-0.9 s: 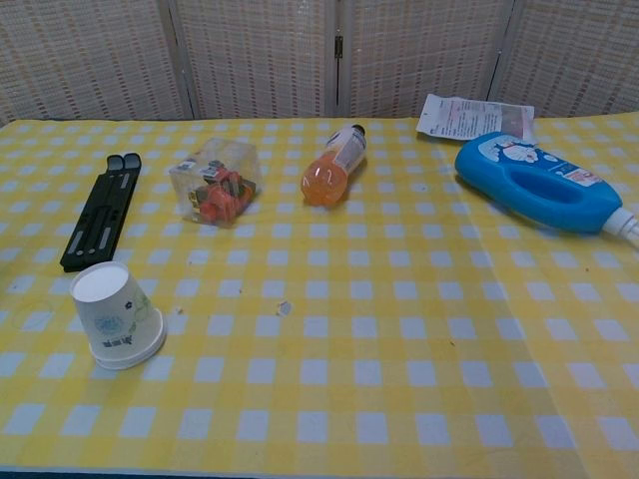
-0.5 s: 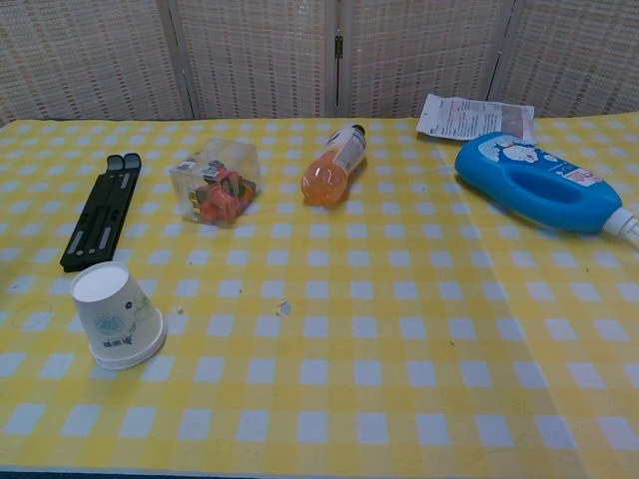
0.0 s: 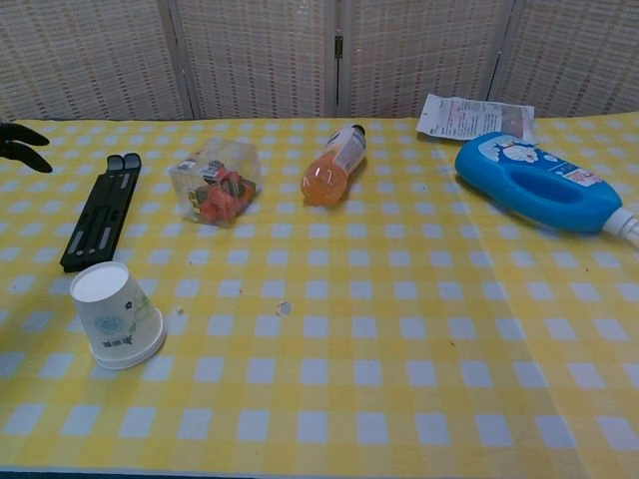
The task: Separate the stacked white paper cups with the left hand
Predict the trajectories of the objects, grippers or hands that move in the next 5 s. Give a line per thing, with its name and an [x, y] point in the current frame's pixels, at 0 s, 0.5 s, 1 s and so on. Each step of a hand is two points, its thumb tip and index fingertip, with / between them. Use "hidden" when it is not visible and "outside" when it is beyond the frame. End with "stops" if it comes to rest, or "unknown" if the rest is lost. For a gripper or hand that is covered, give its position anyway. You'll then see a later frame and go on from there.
white paper cup with floral print: [117, 312] [117, 312] [117, 312] [117, 312] [117, 310] [118, 285] [86, 224] [39, 225] [24, 277] [42, 306] [56, 306]
left robot hand: [0, 244]/[51, 171] [49, 303]/[138, 241] [66, 308]/[141, 259] [71, 308]/[136, 267] [79, 300]/[136, 268] [80, 277]/[137, 244] [41, 215]/[100, 177] [10, 218]/[50, 179] [0, 273]/[38, 235] [8, 302]/[60, 265] [19, 301]/[80, 265]

